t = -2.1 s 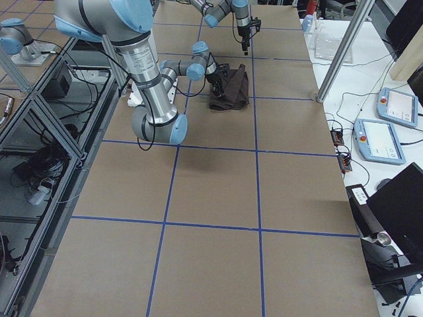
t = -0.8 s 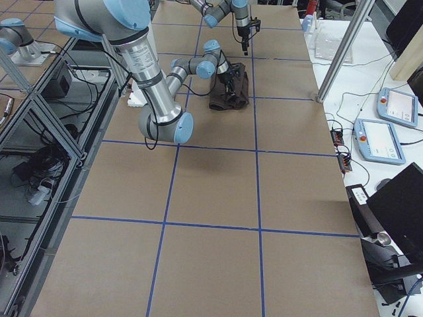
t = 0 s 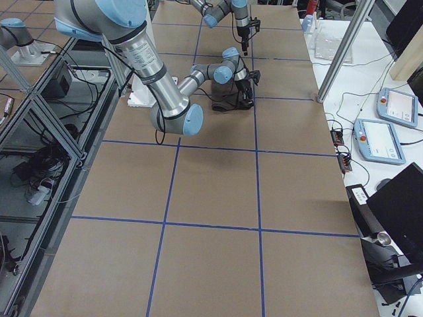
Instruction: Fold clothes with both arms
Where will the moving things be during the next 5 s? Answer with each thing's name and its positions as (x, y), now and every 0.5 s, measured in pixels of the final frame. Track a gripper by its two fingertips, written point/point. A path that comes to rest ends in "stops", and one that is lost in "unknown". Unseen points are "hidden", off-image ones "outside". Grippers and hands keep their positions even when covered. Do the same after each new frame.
robot's right gripper: (252, 106)/(252, 106) (256, 99)/(255, 105) (251, 86)/(249, 96) (236, 87)/(235, 96) (228, 92)/(228, 97) (223, 93)/(223, 97) stops

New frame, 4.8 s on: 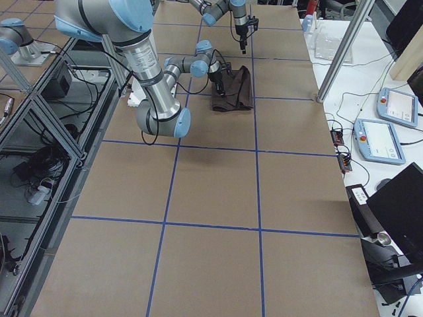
robot's right gripper: (224, 95)/(224, 98) (223, 95)/(223, 98) (223, 96)/(223, 97) (226, 95)/(226, 95) (235, 93)/(235, 93) (227, 91)/(227, 94) (223, 91)/(223, 96) (225, 93)/(224, 97) (225, 94)/(225, 98) (225, 96)/(225, 96) (231, 95)/(231, 95)

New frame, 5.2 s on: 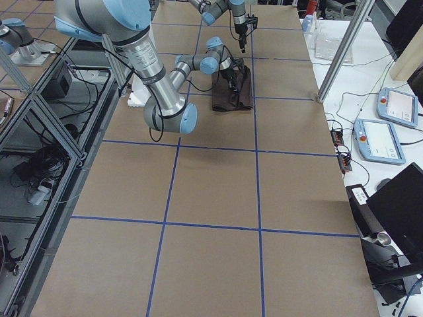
robot's left gripper: (245, 46)/(243, 54) (245, 46)/(243, 54) (244, 47)/(243, 54) (245, 47)/(243, 54) (244, 35)/(241, 43) (249, 2)/(244, 11) outside outside stops
robot's right gripper: (237, 94)/(237, 94) (254, 93)/(254, 93) (263, 96)/(263, 96) (269, 86)/(268, 93) (263, 94)/(265, 106) (251, 132)/(257, 147) (225, 181)/(227, 202) (206, 196)/(204, 219) stops

